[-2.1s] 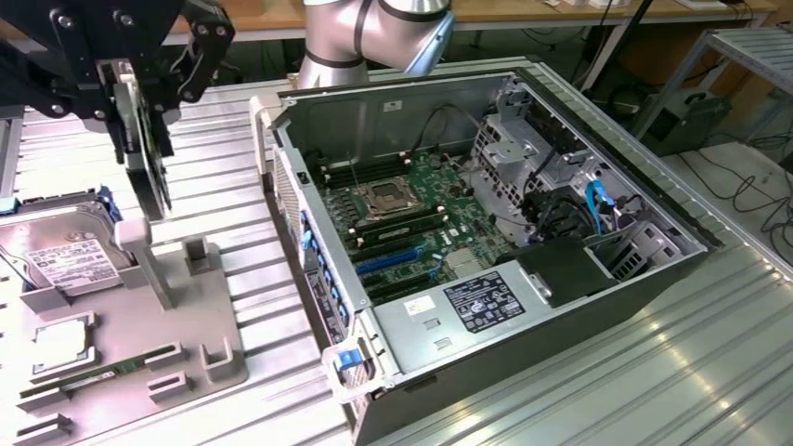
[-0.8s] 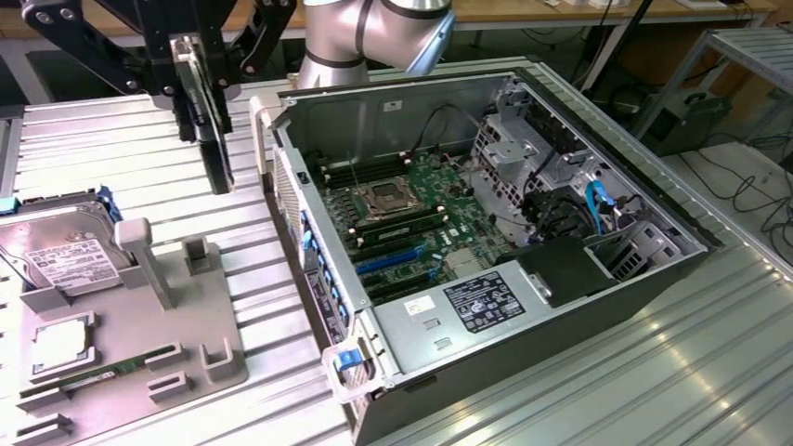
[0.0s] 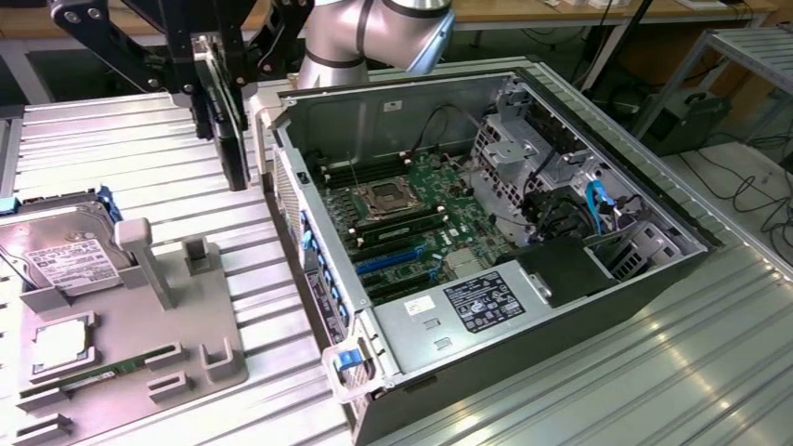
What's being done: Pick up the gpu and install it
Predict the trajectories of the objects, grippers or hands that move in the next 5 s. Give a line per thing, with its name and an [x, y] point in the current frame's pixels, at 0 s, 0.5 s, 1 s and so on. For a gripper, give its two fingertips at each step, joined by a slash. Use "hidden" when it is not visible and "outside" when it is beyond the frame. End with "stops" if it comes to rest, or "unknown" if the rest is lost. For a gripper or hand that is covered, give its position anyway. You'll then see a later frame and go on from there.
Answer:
graphics card with black fan: [227, 119] [235, 117] [244, 116] [253, 115] [261, 117] [269, 120] [277, 123] [285, 126] [303, 125] [320, 123] [336, 122]
gripper: [235, 125]/[208, 130] [245, 124]/[219, 129] [253, 123]/[227, 127] [262, 121]/[237, 126] [267, 121]/[242, 126] [274, 122]/[249, 128] [285, 129]/[262, 135] [293, 133]/[270, 138] [310, 132]/[288, 136] [326, 131]/[304, 135] [339, 129]/[318, 134]

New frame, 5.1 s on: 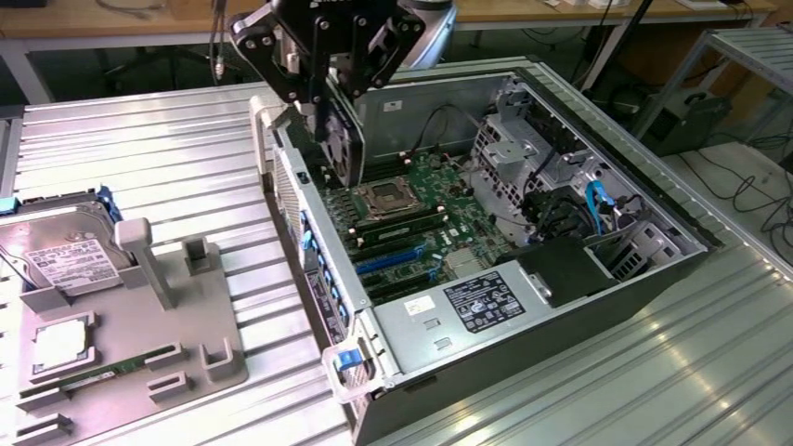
graphics card with black fan: [339, 121] [358, 119] [373, 117] [385, 116] [397, 114] [413, 112] [428, 110] [443, 109] [455, 108] stops
gripper: [341, 129]/[321, 133] [354, 127]/[334, 132] [372, 125]/[352, 129] [383, 124]/[364, 128] [395, 122]/[376, 126] [409, 121]/[391, 125] [426, 120]/[409, 124] [442, 119]/[426, 122] [458, 118]/[443, 121] stops

